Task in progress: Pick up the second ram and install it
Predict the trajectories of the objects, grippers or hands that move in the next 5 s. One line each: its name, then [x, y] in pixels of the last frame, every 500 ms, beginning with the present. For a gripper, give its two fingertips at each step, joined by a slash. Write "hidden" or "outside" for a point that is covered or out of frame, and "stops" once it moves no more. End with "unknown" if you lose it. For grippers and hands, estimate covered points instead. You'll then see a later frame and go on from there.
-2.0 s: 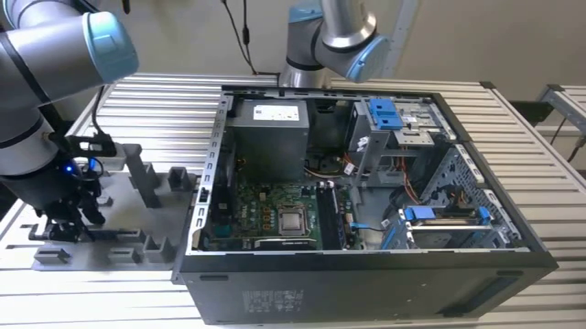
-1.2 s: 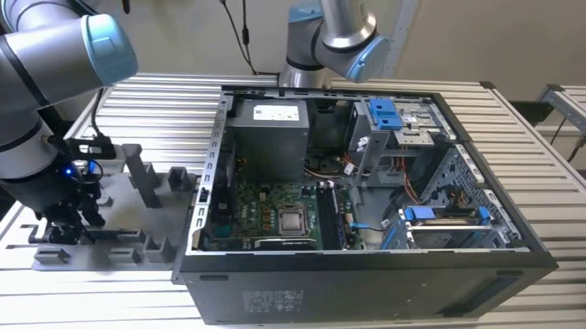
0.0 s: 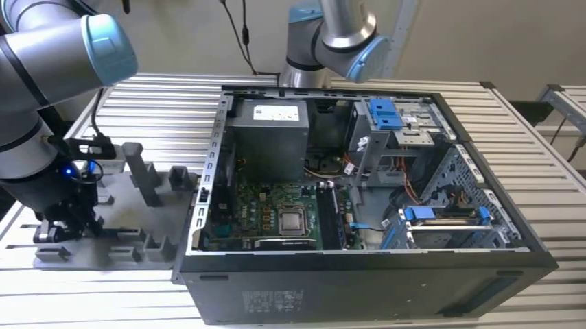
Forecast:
RAM stick: [98, 233] [98, 233] [98, 233] [98, 233] [96, 231] [95, 229] [94, 228] [92, 226] [91, 225] stops
gripper: [95, 230]/[93, 236] [94, 232]/[93, 234] [94, 232]/[93, 234] [94, 232]/[93, 234] [94, 231]/[93, 233] [92, 229]/[91, 231] [91, 228]/[90, 230] [90, 226]/[89, 228] [88, 224]/[87, 227] stops

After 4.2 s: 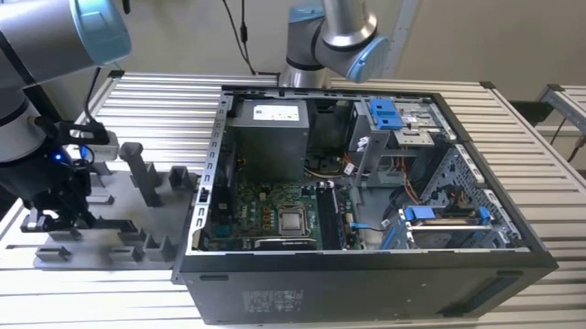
RAM stick: [91, 225] [90, 223] [88, 221] [87, 219] [86, 218] [85, 215] [84, 213] [83, 211] [81, 209] stops
gripper: [88, 224]/[87, 226] [87, 222]/[85, 224] [85, 220]/[84, 223] [84, 218]/[82, 221] [82, 217]/[81, 219] [81, 215]/[80, 217] [80, 213]/[78, 216] [78, 211]/[77, 214] [77, 209]/[75, 212] [75, 207]/[74, 210] [73, 205]/[72, 208]

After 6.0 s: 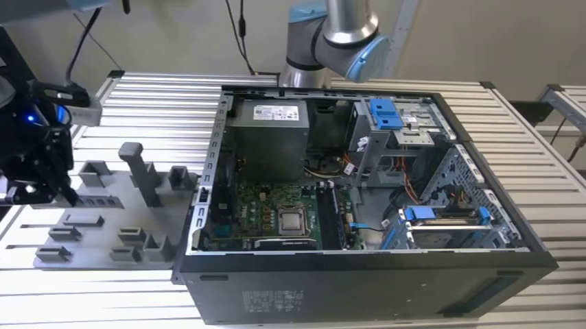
RAM stick: [76, 201] [74, 199] [73, 198] [72, 196] [70, 194] [69, 192] [67, 191] [66, 188] [65, 187] [63, 185] [61, 182]
gripper: [71, 202]/[69, 204] [69, 200]/[68, 202] [68, 198]/[66, 200] [66, 197]/[65, 199] [65, 195]/[64, 197] [64, 193]/[62, 195] [62, 191]/[61, 193] [61, 189]/[59, 191] [59, 187]/[58, 190] [58, 185]/[56, 188] [56, 183]/[54, 186]

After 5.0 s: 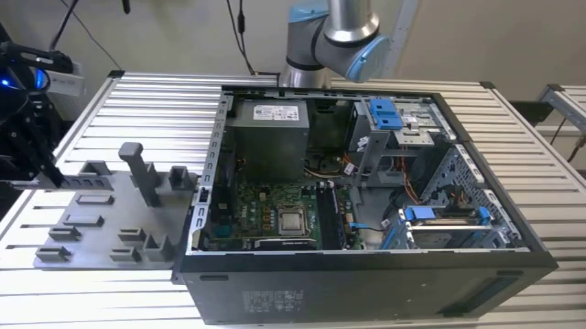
RAM stick: [61, 182] [59, 180] [58, 178] [55, 176] [53, 173] [51, 170] [49, 167] [46, 164] [43, 161] [41, 158] [38, 154]
gripper: [56, 183]/[54, 186] [54, 181]/[53, 183] [52, 178]/[51, 181] [50, 176]/[49, 179] [48, 173]/[47, 176] [46, 171]/[45, 173] [44, 168]/[42, 170] [42, 165]/[40, 167] [39, 162]/[37, 164] [37, 158]/[35, 161] [34, 155]/[32, 158]

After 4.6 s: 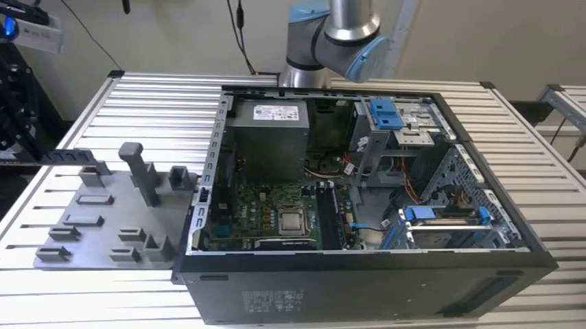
RAM stick: [40, 157] [38, 154] [36, 151] [34, 147] [32, 143] [29, 140] [27, 137] stops
gripper: [36, 158]/[34, 160] [34, 154]/[32, 157] [31, 151]/[29, 153] [28, 147]/[26, 150] [25, 143]/[23, 146] [23, 141]/[21, 143] [20, 138]/[18, 140] [18, 135]/[16, 137] stops

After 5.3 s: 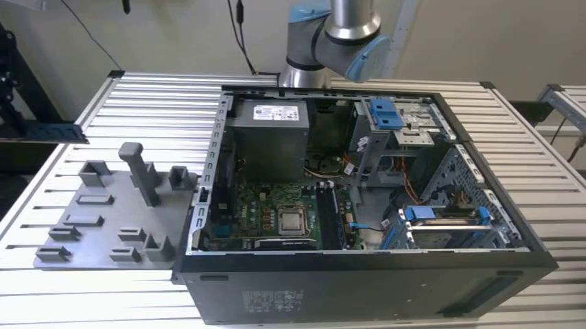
RAM stick: [26, 133] [31, 133] [37, 133] [43, 133] [49, 133] [54, 131] [59, 130] [65, 129] [70, 128] [79, 127] [90, 127]
gripper: [20, 133]/[18, 136] [25, 133]/[23, 136] [31, 133]/[29, 135] [37, 133]/[35, 135] [45, 133]/[43, 135] [53, 133]/[51, 135] [61, 132]/[59, 135] [67, 131]/[65, 134] [68, 128]/[66, 130] [77, 128]/[75, 130] [89, 128]/[87, 130]

